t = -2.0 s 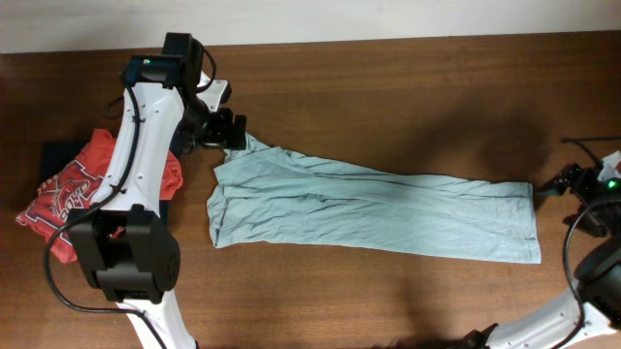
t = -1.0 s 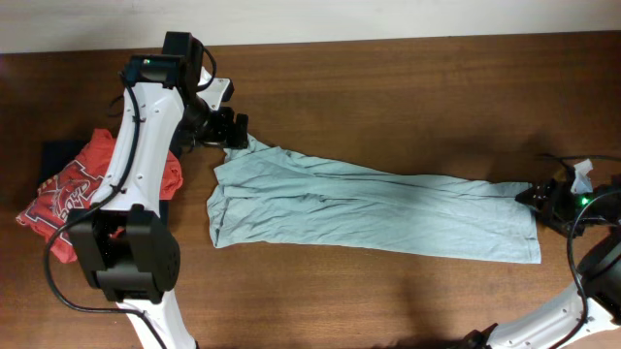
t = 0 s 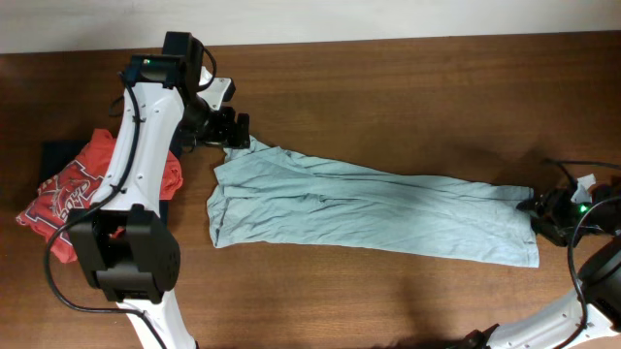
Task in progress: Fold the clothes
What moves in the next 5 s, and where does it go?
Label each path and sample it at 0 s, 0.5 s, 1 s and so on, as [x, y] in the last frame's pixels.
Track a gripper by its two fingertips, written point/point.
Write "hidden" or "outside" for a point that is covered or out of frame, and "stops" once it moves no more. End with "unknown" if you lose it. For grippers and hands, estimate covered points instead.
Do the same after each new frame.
light blue shirt: [363, 207] [363, 208] [363, 208] [363, 208] [363, 207] [370, 206] [400, 202] [393, 200] [360, 202] [346, 203] [346, 204]
robot's left gripper: [204, 141]/[248, 143] [205, 141]/[249, 144] [205, 141]/[249, 144] [205, 141]/[249, 144] [205, 141]/[249, 144] [205, 141]/[249, 144] [204, 137]/[247, 141] [164, 79]/[214, 82] [151, 71]/[203, 74] stops
robot's right gripper: [516, 211]/[528, 229] [518, 214]/[536, 242] [526, 219]/[539, 246] [522, 217]/[536, 239] [508, 212]/[516, 230] [517, 231]/[518, 231] [579, 170]/[580, 170] [483, 135]/[483, 135] [358, 135]/[358, 134] [286, 181]/[310, 176] [352, 163]/[381, 158]

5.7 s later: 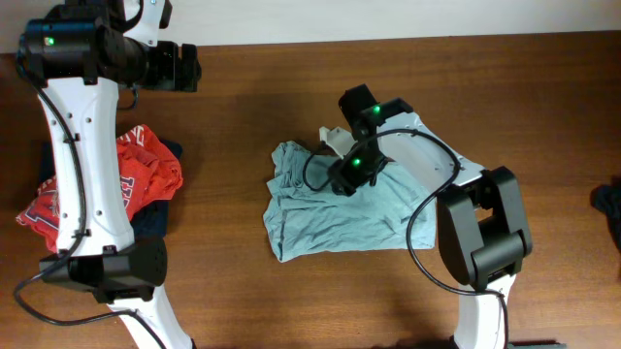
robot's left gripper: [147, 69]/[202, 73] [147, 69]/[202, 73] [146, 66]/[202, 70] [160, 66]/[206, 71] [279, 130]/[295, 143] [289, 161]/[300, 173] [257, 162]/[269, 171] [251, 141]/[267, 152] [289, 150]/[302, 164] [289, 167]/[301, 179] [278, 164]/[292, 175]
robot's right gripper: [337, 192]/[350, 181] [330, 208]/[334, 206] [298, 257]/[306, 244] [323, 203]/[331, 198] [401, 189]/[404, 189] [397, 215]/[397, 215] [416, 223]/[416, 223] [400, 212]/[400, 212] [412, 184]/[412, 184] [423, 188]/[423, 188] [445, 192]/[446, 192]

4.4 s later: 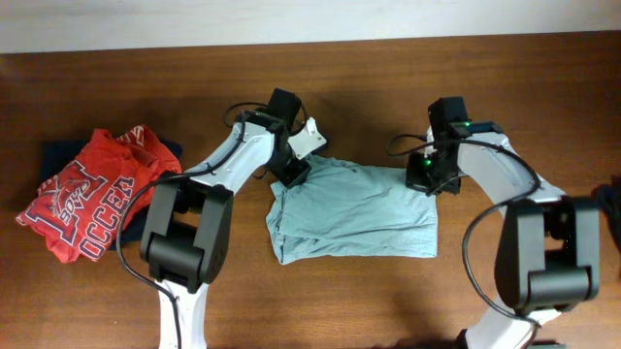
light blue shirt: [347, 208] [343, 206] [340, 206] stops
robot's left gripper: [290, 167]/[301, 179] [282, 166]/[295, 177] [266, 143]/[288, 158] [276, 155]/[295, 172] [267, 157]/[285, 171] [238, 130]/[275, 152] [194, 156]/[239, 160] [169, 161]/[221, 164] [214, 187]/[258, 190] [243, 201]/[278, 200] [261, 198]/[289, 197]
robot's right gripper: [419, 187]/[419, 187] [444, 193]/[444, 193] [427, 178]/[427, 178] [399, 215]/[400, 215] [417, 233]/[417, 233] [390, 204]/[414, 205] [410, 185]/[436, 189] [422, 190]/[447, 196] stops

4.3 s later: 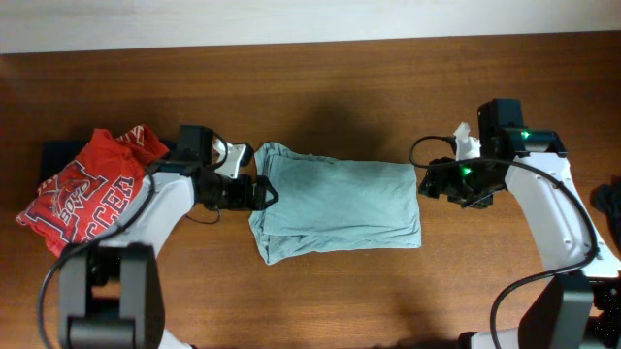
light blue shirt: [333, 204] [335, 204] [337, 204] [340, 205] [343, 207] [303, 206] [295, 202] [321, 207] [332, 210] [334, 211] [348, 216]
robot's left gripper: [239, 196]/[275, 196] [251, 197]/[283, 196] [267, 208]/[292, 205] [275, 206]/[294, 205] [281, 213]/[282, 213] [241, 191]/[242, 191] [262, 175]/[263, 175] [306, 187]/[307, 187] [310, 197]/[311, 198] [339, 201]/[340, 201] [359, 222]/[360, 222]
robot's right gripper: [421, 190]/[448, 197] [421, 191]/[448, 198] [421, 191]/[448, 199] [421, 191]/[448, 198] [422, 192]/[447, 199] [422, 194]/[447, 201] [422, 194]/[446, 201] [443, 187]/[467, 202] [460, 185]/[482, 203] stops

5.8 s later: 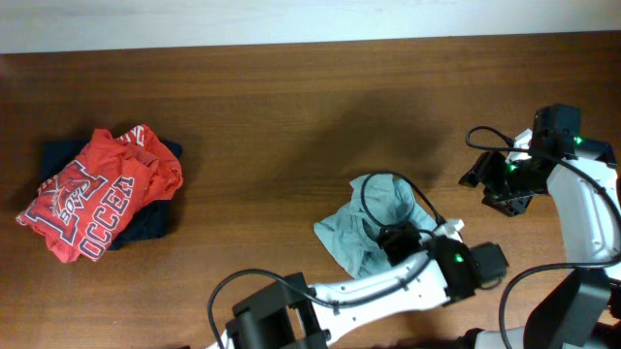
light blue shirt: [378, 234] [378, 235] [378, 235] [378, 235] [378, 235] [387, 235] [396, 235] stops
robot's left gripper: [389, 233]/[403, 257] [373, 211]/[387, 234] [266, 156]/[288, 166] [227, 145]/[252, 149] [231, 120]/[258, 125] [231, 123]/[257, 127] [230, 123]/[257, 128] [230, 123]/[257, 128] [230, 124]/[257, 131] [267, 118]/[296, 138] [352, 191]/[365, 210]
robot's right gripper: [461, 181]/[482, 199] [460, 180]/[483, 199] [428, 180]/[448, 189] [361, 205]/[392, 192] [384, 207]/[389, 205] [435, 204]/[435, 204] [444, 209]/[466, 212] [423, 198]/[436, 199] [442, 237]/[450, 238] [430, 210]/[456, 214] [445, 206]/[454, 209]

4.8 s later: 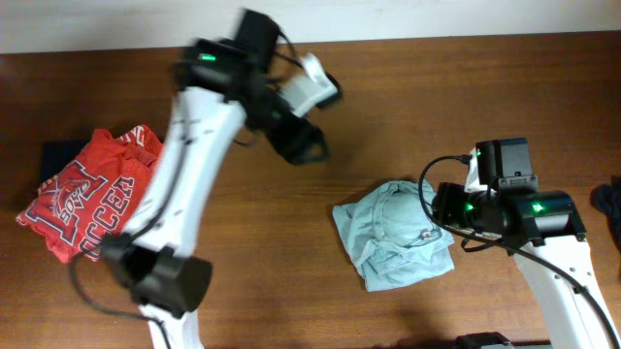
light blue shirt: [396, 235] [396, 235] [396, 235] [396, 235] [398, 236] [393, 220] [349, 160] [327, 152] [325, 152] [323, 151] [336, 157]
robot's left gripper: [317, 136]/[337, 161] [370, 235]/[380, 252] [352, 241]/[365, 252] [363, 173]/[384, 194] [378, 199]/[398, 217] [398, 232]/[399, 233] [327, 140]/[329, 140] [314, 137]/[317, 138] [305, 139]/[315, 141] [292, 136]/[317, 141] [313, 147]/[328, 149]
robot's right gripper: [434, 204]/[462, 211] [446, 208]/[454, 211] [447, 208]/[456, 212] [450, 211]/[475, 222] [481, 214]/[504, 229] stops

